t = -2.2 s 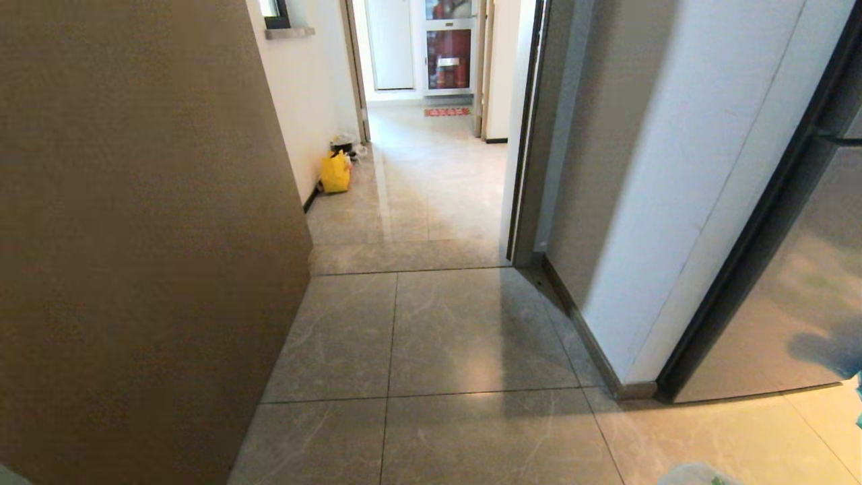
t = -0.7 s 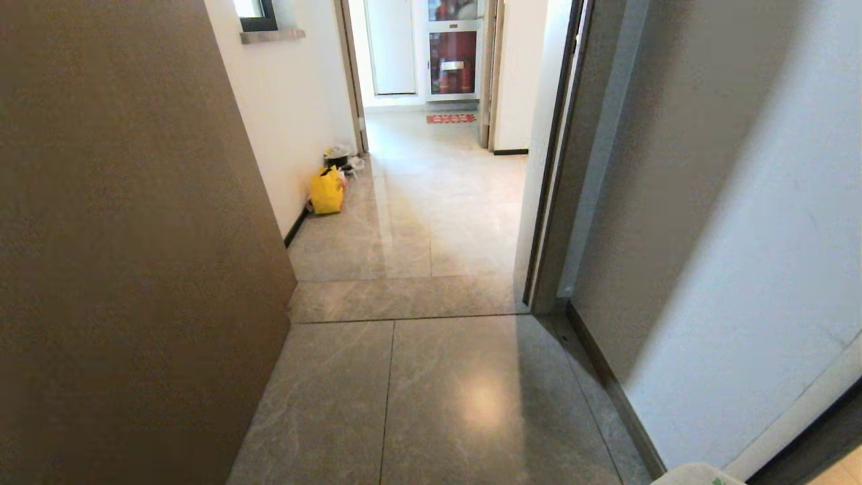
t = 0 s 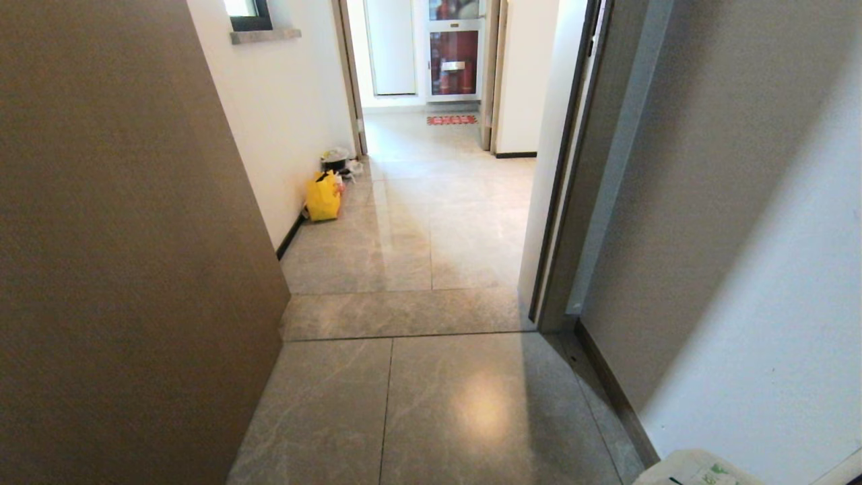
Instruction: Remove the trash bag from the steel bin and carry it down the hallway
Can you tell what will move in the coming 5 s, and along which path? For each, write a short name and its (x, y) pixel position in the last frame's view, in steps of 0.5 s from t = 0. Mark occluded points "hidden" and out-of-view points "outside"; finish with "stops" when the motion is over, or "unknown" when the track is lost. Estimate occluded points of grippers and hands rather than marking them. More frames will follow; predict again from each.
white plastic trash bag with green print: (695, 470) (701, 474) (672, 478) (705, 476) (700, 476) stops

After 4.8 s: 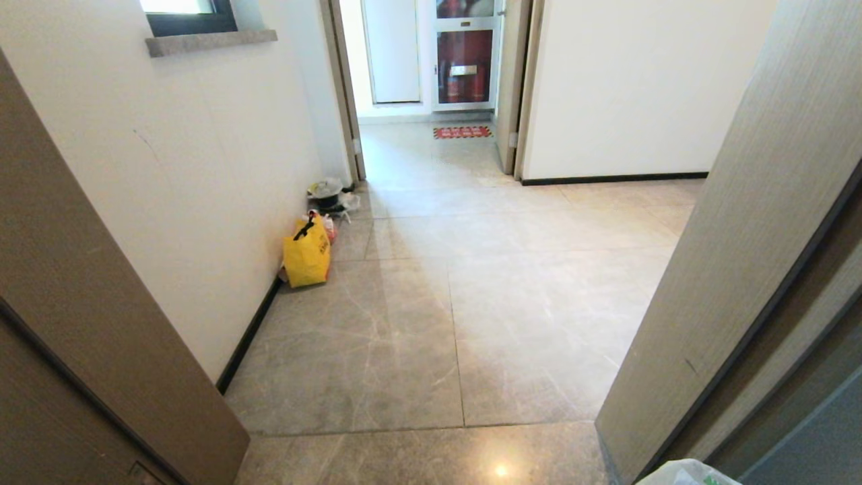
white plastic trash bag with green print: (688, 474) (705, 469) (697, 477) (700, 473) (701, 473) (703, 473) (701, 474) (700, 476) (722, 470) (694, 476) (707, 471)

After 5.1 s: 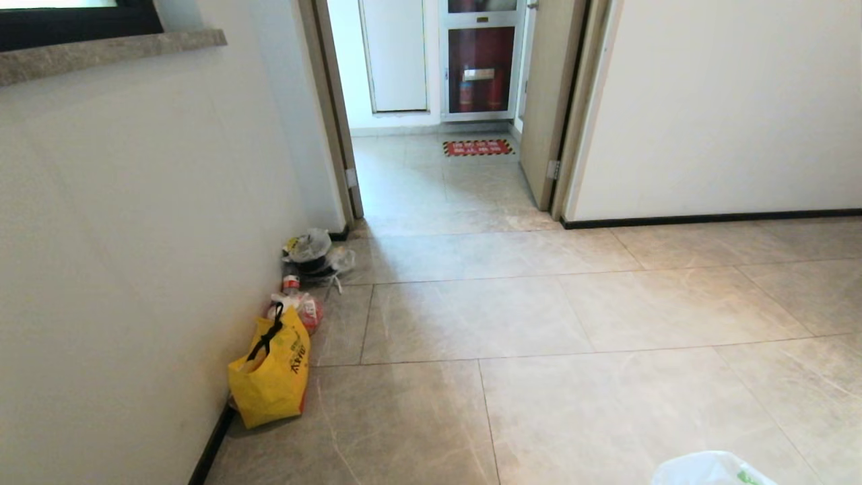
white plastic trash bag with green print: (710, 470) (696, 474) (700, 474) (703, 473) (701, 471) (703, 470) (701, 471) (695, 474) (689, 476) (713, 472) (696, 473)

